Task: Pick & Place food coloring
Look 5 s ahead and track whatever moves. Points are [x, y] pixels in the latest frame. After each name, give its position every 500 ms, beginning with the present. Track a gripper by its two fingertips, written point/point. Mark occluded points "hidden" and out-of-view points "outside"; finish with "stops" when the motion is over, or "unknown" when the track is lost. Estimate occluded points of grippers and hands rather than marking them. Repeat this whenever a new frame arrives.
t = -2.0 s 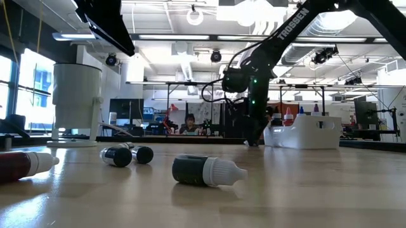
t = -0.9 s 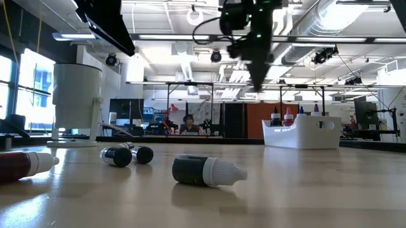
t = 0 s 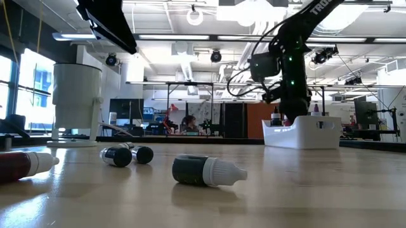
small dark food coloring bottle: [125, 148] [125, 148] [125, 148] [128, 148] [144, 148] [167, 149] [167, 149] [168, 149] [168, 149] [190, 141] [236, 110]
robot's left gripper: [136, 52]/[136, 47] [126, 56]/[125, 48] [113, 103]/[118, 99] [120, 135]/[130, 133] [124, 154]/[134, 153] [152, 145]/[160, 143] [170, 127]/[169, 129] [165, 157]/[164, 160] [168, 159]/[168, 162] [187, 153]/[188, 154] [241, 101]/[244, 99]
robot's right gripper: [300, 131]/[300, 129] [275, 90]/[278, 89] [245, 76]/[247, 79] [240, 68]/[241, 72] [242, 70]/[243, 74] [243, 71]/[244, 75] [244, 73]/[245, 77] [244, 73]/[245, 77] [273, 68]/[273, 73] [309, 71]/[311, 75] [347, 89]/[350, 92]

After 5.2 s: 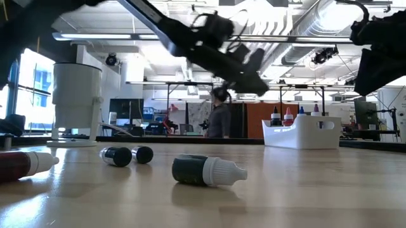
small green food coloring bottle: [208, 171] [208, 171] [208, 171] [208, 171] [208, 171] [208, 171] [208, 171] [205, 170] [198, 168] [206, 160] [243, 85]
robot's left gripper: [264, 91]/[267, 89] [291, 109]/[295, 106] [290, 118]/[298, 116] [279, 87]/[287, 79] [221, 36]/[225, 28] [158, 37]/[160, 26] [140, 38]/[138, 24] [136, 38]/[133, 24] [119, 19]/outside stops
robot's right gripper: [356, 92]/[360, 94] [354, 91]/[357, 92] [351, 89]/[354, 90] [347, 87]/[351, 89] [324, 83]/[327, 85] [285, 89]/[287, 88] [220, 71]/[219, 80] [169, 118]/[179, 126] [196, 175]/[203, 170] [201, 178]/[203, 175] [242, 82]/[244, 80]

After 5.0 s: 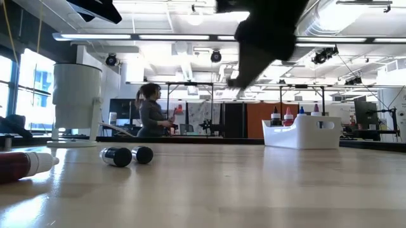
small green food coloring bottle: [240, 83] [285, 109] hidden hidden hidden hidden hidden hidden hidden hidden hidden
robot's left gripper: [119, 19]/outside [119, 20]/[108, 0] [118, 20]/[107, 0] [118, 20]/outside [76, 24]/[67, 4] [74, 19]/outside [74, 29]/[70, 7] [81, 21]/outside [91, 9]/outside [100, 6]/outside [103, 3]/outside
robot's right gripper: [238, 88]/[240, 86] [289, 97]/[290, 95] [305, 131]/[307, 128] [277, 102]/[280, 99] [196, 74]/[199, 76] [161, 68]/[164, 73] [143, 71]/[148, 72] [143, 111]/[147, 110] [133, 124]/[144, 125] [136, 155]/[148, 152] [151, 185]/[155, 176]

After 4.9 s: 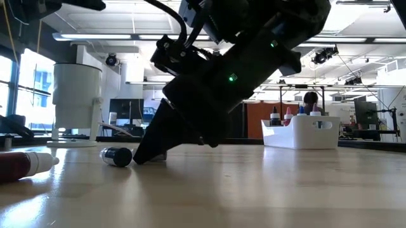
small dark food coloring bottle: [150, 154] [147, 155] [233, 75] [264, 79] [283, 82] hidden hidden hidden hidden hidden hidden
robot's right gripper: [152, 184]/[157, 173] [150, 180]/[152, 177] [229, 82]/[228, 80] [291, 49]/[293, 48] [293, 109]/[295, 107] [295, 123]/[298, 121] [247, 82]/[249, 86] [224, 10]/[215, 26] [141, 133]/[146, 136] [115, 124]/[124, 127] [113, 120]/[123, 122]

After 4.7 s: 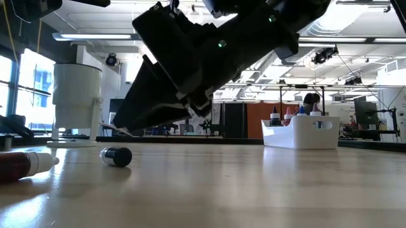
small dark food coloring bottle: [116, 156] [116, 156] [116, 156] [118, 156] [136, 151] [210, 126] [285, 101] hidden hidden hidden hidden
robot's left gripper: [107, 1]/outside [107, 1]/outside [108, 0]/outside outside outside outside outside outside outside [83, 8]/outside [45, 107]/[65, 80]
robot's right gripper: [114, 121]/[124, 124] [123, 129]/[133, 130] [109, 141]/[120, 142] [113, 165]/[121, 161] [135, 147]/[139, 146] [257, 52]/[258, 52] [286, 102]/[288, 101] [290, 114]/[294, 113] [256, 78]/[257, 82] [266, 44]/[263, 50] [284, 61]/[278, 67]

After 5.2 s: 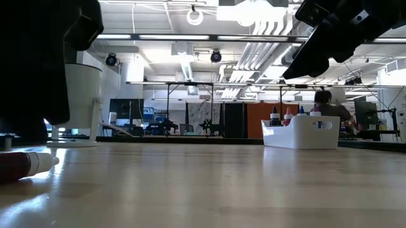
large red food coloring bottle: [23, 166] [23, 167] [24, 168] [29, 165] [41, 156] [53, 148] [113, 125] [246, 80] [278, 85] [285, 103] [290, 117]
robot's left gripper: [38, 143]/[58, 125] [34, 154]/[53, 139] [13, 182]/[27, 175] [41, 175]/[52, 167] [15, 192]/[20, 188] [12, 193]/[13, 193] [174, 121]/[180, 118] [277, 63]/[281, 60] [282, 92]/[285, 90] [288, 112]/[292, 110] [295, 112]/[305, 106]
robot's right gripper: [288, 70]/[283, 75] [288, 70]/[283, 76] [288, 70]/[283, 75] [288, 70]/[283, 75] [292, 69]/[286, 75] [290, 66]/[285, 73] [347, 14]/[336, 28] [344, 10]/[337, 19] [335, 12]/[330, 19] [332, 5]/[327, 12] [332, 7]/[327, 14]

